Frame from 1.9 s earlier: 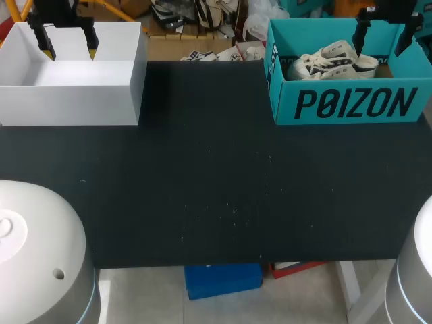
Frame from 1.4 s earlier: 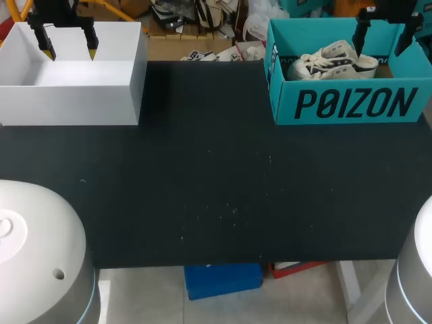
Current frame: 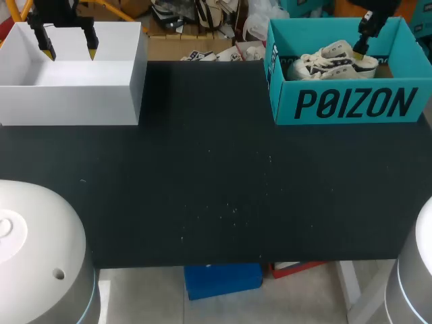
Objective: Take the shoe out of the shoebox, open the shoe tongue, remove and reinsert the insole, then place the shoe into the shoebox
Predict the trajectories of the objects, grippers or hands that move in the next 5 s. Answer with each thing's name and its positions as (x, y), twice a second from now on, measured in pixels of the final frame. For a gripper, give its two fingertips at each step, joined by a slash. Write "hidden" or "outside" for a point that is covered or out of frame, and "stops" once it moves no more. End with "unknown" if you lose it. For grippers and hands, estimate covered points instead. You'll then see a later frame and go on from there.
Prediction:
black and white canvas sneaker: (335, 81) (335, 81) (335, 81) (335, 81) (335, 81) (337, 78) (347, 64) (357, 50) (342, 54) (291, 86) (247, 122)
robot's right gripper: (357, 59)/(371, 38) (351, 60)/(350, 43) (342, 64)/(341, 54) (342, 73)/(341, 62) (338, 82)/(336, 73) (333, 89)/(332, 83) (334, 80)/(334, 80) (351, 48)/(351, 48) (350, 28)/(350, 28) (291, 50)/(291, 50) (246, 111)/(246, 111)

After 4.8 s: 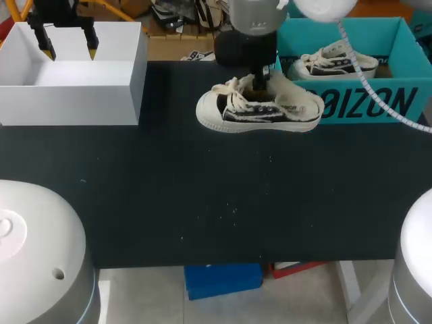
black and white canvas sneaker: (260, 105) (228, 147) (220, 157) (211, 167) (203, 178) stops
robot's right gripper: (260, 91)/(260, 90) (228, 134)/(228, 134) (204, 160)/(204, 159) (203, 167)/(204, 152) (211, 168)/(210, 136) (234, 167)/(232, 135) (237, 168)/(234, 136) (241, 168)/(240, 137) (247, 182)/(247, 153) (245, 191)/(246, 163) (241, 194)/(243, 167)

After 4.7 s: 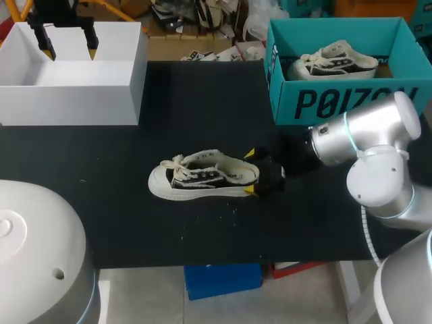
robot's left gripper: (55, 58)/(90, 58) (55, 58)/(90, 58) (55, 58)/(90, 58) (55, 56)/(90, 56) (86, 68)/(124, 65) (87, 71)/(125, 70) (141, 104)/(180, 105) (148, 109)/(187, 112) (177, 142)/(214, 148) (187, 157)/(222, 166) (188, 162)/(220, 173)
robot's right gripper: (243, 190)/(244, 163) (240, 195)/(242, 168) (237, 195)/(238, 168) stops

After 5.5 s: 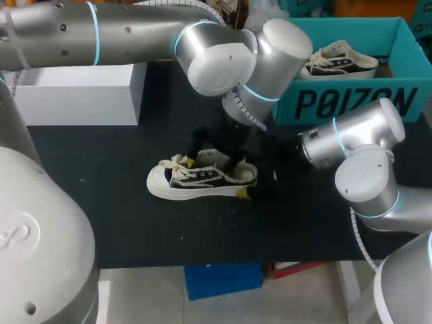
robot's left gripper: (189, 165)/(217, 176) (201, 170)/(206, 172) (210, 161)/(210, 162) (196, 155)/(197, 156) (174, 156)/(184, 158) (156, 156)/(174, 158) (145, 164)/(162, 166) (135, 171)/(153, 172) (131, 179)/(151, 181) (136, 157)/(171, 165) (181, 137)/(188, 140)

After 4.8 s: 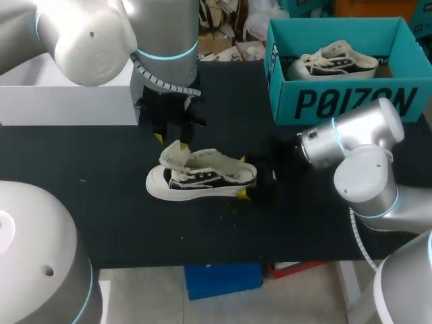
robot's left gripper: (164, 140)/(182, 146) (195, 137)/(195, 137) (201, 143)/(201, 143) (200, 144)/(200, 144) (206, 152)/(206, 152) (207, 156)/(207, 156) (206, 165)/(206, 165) (214, 173)/(214, 173) (214, 173)/(214, 173) (210, 179)/(210, 179) (211, 188)/(211, 188)

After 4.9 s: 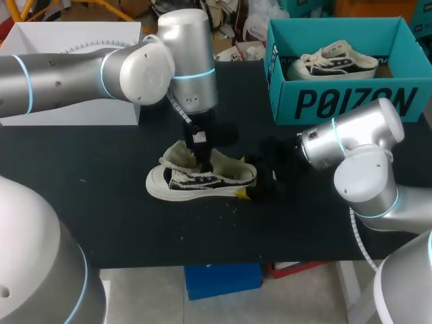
robot's left gripper: (211, 187)/(211, 187) (213, 191)/(213, 191) (211, 186)/(211, 194) (206, 186)/(208, 194) (206, 184)/(208, 194) (202, 179)/(203, 191) (202, 181)/(202, 192) (204, 183)/(204, 193) (204, 180)/(205, 190) (203, 186)/(203, 186) (204, 186)/(204, 186)

